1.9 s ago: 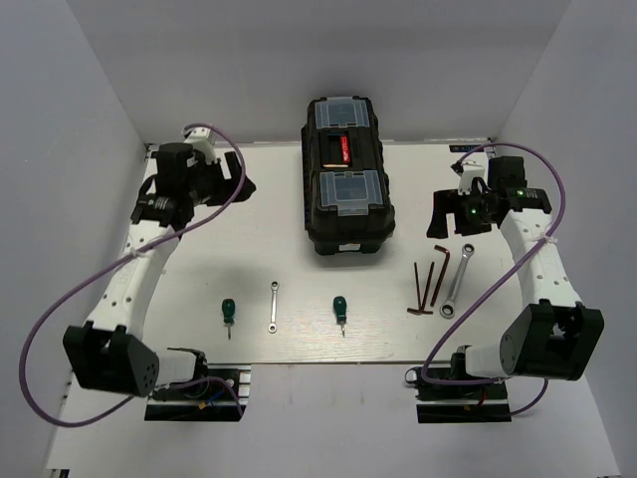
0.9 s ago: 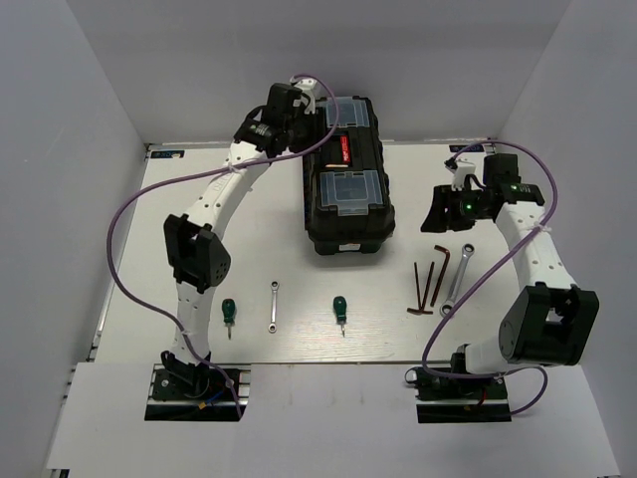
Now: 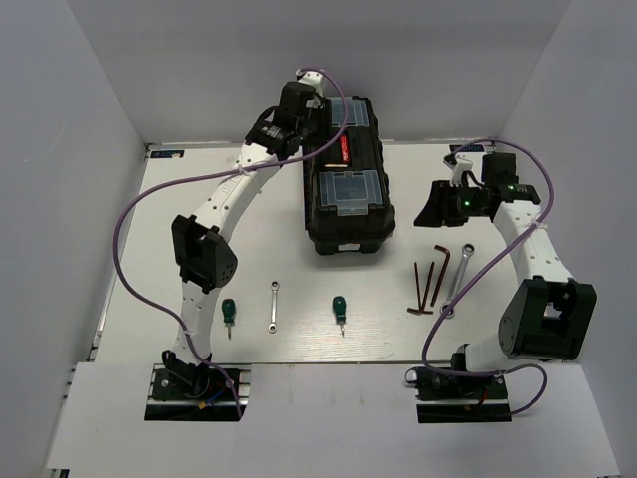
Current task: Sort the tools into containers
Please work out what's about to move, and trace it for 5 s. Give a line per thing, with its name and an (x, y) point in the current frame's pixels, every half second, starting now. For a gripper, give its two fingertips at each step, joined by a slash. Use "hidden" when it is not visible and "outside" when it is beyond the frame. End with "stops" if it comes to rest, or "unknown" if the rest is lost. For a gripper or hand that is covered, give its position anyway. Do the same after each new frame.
black toolbox: (347, 175) (347, 175) (347, 175) (347, 175) (340, 177) (333, 178) (328, 179) stops
robot's left gripper: (317, 134)/(333, 135) (320, 142)/(336, 145) (312, 148)/(330, 153) (311, 150)/(329, 155) (303, 150)/(321, 155) (298, 150)/(312, 154) (300, 150)/(309, 154) (302, 149)/(310, 152) (314, 147)/(317, 148) (295, 149)/(314, 156) (282, 153)/(304, 157)
robot's right gripper: (415, 222)/(426, 222) (412, 216)/(424, 215) (412, 218)/(423, 218) (410, 221)/(422, 221) (409, 223)/(421, 223) (409, 224)/(420, 224) (408, 223)/(420, 223) (408, 223)/(419, 223) (408, 223)/(419, 223) (398, 211)/(414, 213) (378, 203)/(384, 203)

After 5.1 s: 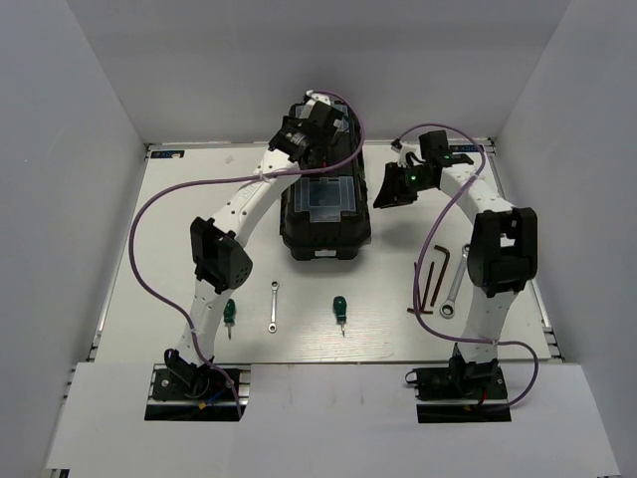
black toolbox: (325, 180) (325, 180) (325, 180) (324, 180) (319, 182) (315, 182) stops
robot's left gripper: (282, 153)/(305, 157) (288, 154)/(311, 158) (285, 159)/(305, 161) (288, 159)/(303, 161) (283, 158)/(297, 161) (285, 156)/(293, 158) (285, 155)/(294, 157) (289, 157)/(297, 160) (291, 157)/(300, 160) (293, 157)/(302, 159) (307, 149)/(314, 150)
robot's right gripper: (375, 205)/(381, 205) (374, 210)/(380, 210) (372, 212)/(379, 213) (369, 212)/(376, 212) (367, 214)/(373, 215) (360, 212)/(367, 213) (354, 216)/(361, 216) (352, 218)/(356, 218) stops

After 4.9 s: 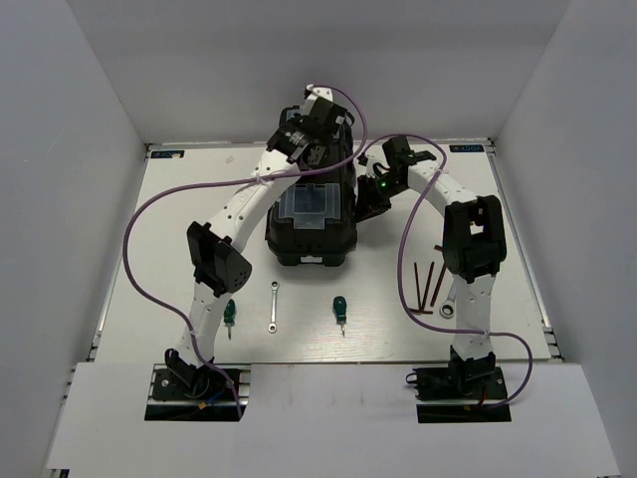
black toolbox: (313, 185) (310, 186) (310, 186) (310, 186) (310, 186) (310, 186) (313, 179) (316, 171) (316, 166) (313, 165) (307, 166)
robot's left gripper: (300, 152)/(308, 153) (320, 150)/(326, 151) (317, 151)/(336, 153) (316, 153)/(329, 154) (312, 164)/(320, 165) (309, 161)/(317, 162) (305, 152)/(312, 150) (289, 139)/(295, 135) (286, 141)/(292, 136) (281, 142)/(286, 137) (247, 151)/(251, 145)
robot's right gripper: (352, 220)/(354, 221) (350, 221)/(353, 221) (350, 221)/(356, 221) (350, 222)/(356, 222) (350, 222)/(356, 222) (351, 223)/(366, 222) (353, 213)/(368, 213) (364, 200)/(378, 201) (357, 193)/(370, 196) (354, 194)/(358, 196) (363, 190)/(367, 191)

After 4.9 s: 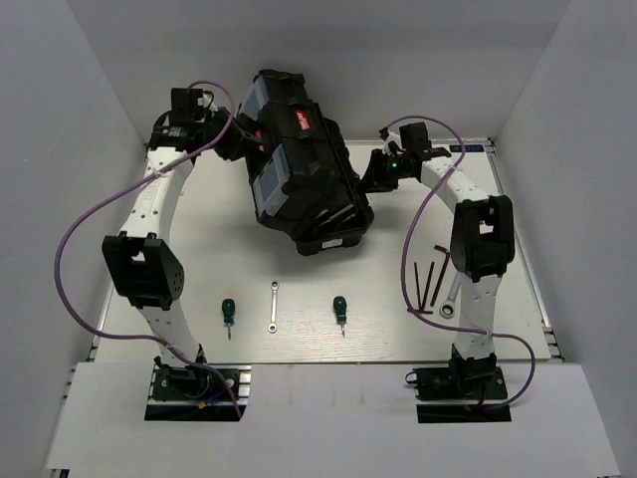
black toolbox: (307, 164) (307, 176) (309, 187) (313, 197) (300, 196) (294, 194) (298, 190) (302, 184) stops
robot's left gripper: (255, 146)/(259, 141) (236, 177)/(240, 171) (221, 196)/(231, 187) (182, 182)/(199, 166) (208, 241)/(223, 230) (212, 242)/(233, 231) (215, 239)/(222, 237) (217, 216)/(224, 214) (206, 210)/(229, 204) (198, 183)/(208, 181) (220, 270)/(225, 269)
robot's right gripper: (360, 190)/(364, 191) (374, 198)/(378, 199) (380, 204)/(383, 205) (401, 197)/(404, 199) (382, 194)/(385, 196) (376, 197)/(379, 199) (377, 199)/(381, 201) (383, 202)/(386, 204) (380, 208)/(391, 214) (397, 210)/(413, 214) (372, 270)/(377, 264)

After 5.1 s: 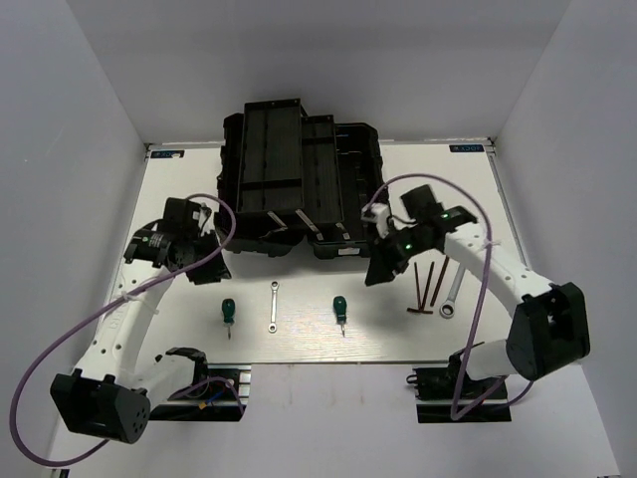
green stubby screwdriver: (229, 316) (229, 316) (229, 316) (229, 315) (232, 314) hidden hidden (285, 147) hidden (271, 148) (271, 148)
green stubby screwdriver: (340, 314) (340, 314) (340, 314) (340, 314) (340, 314) (340, 314) (340, 314) (340, 314) (340, 314) (342, 313) (335, 292)
robot's left gripper: (221, 278)/(229, 275) (222, 311)/(240, 305) (222, 310)/(241, 304) (224, 321)/(240, 315) (227, 315)/(236, 311) (237, 239)/(247, 237) (265, 157)/(275, 155) (283, 144)/(292, 143) (273, 149)/(295, 146) (250, 156)/(277, 153) (250, 238)/(272, 240)
robot's right gripper: (365, 282)/(371, 275) (336, 303)/(349, 291) (338, 302)/(352, 291) (344, 302)/(358, 291) (343, 302)/(358, 291) (342, 316)/(360, 305) (335, 319)/(353, 307) (335, 316)/(354, 304) (332, 314)/(349, 303) (334, 310)/(344, 303) (331, 306)/(339, 298)

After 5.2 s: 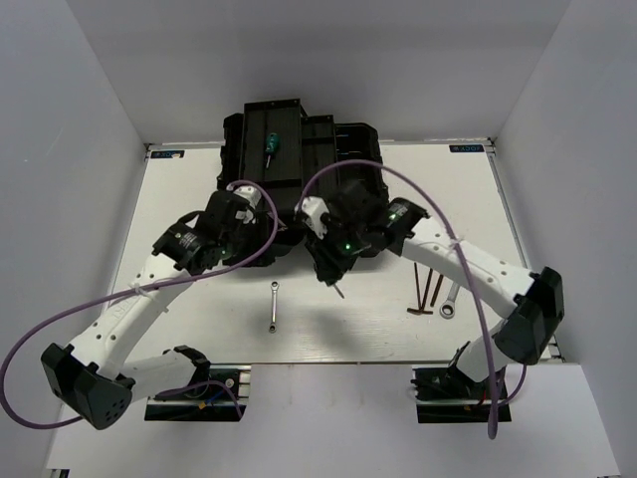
green stubby screwdriver: (330, 280) (313, 205) (289, 153) (287, 156) (283, 154) (280, 152) (282, 147) stops
small silver wrench: (274, 307) (274, 307) (274, 307) (274, 307) (274, 307) (274, 307) (274, 307) (274, 310) (273, 318) stops
robot's left gripper: (252, 258)/(274, 259) (259, 283)/(280, 282) (257, 292)/(277, 290) (256, 294)/(279, 292) (263, 295)/(284, 295) (267, 303)/(280, 303) (271, 295)/(280, 295) (275, 295)/(278, 295) (272, 305)/(275, 305) (264, 315)/(276, 315) (276, 318)/(278, 318)
robot's right gripper: (319, 277)/(326, 266) (298, 162)/(308, 153) (280, 145)/(291, 139) (278, 146)/(293, 139) (328, 135)/(328, 135) (431, 207)/(433, 207) (436, 236)/(445, 236) (437, 244)/(446, 245) (436, 254)/(447, 255) stops

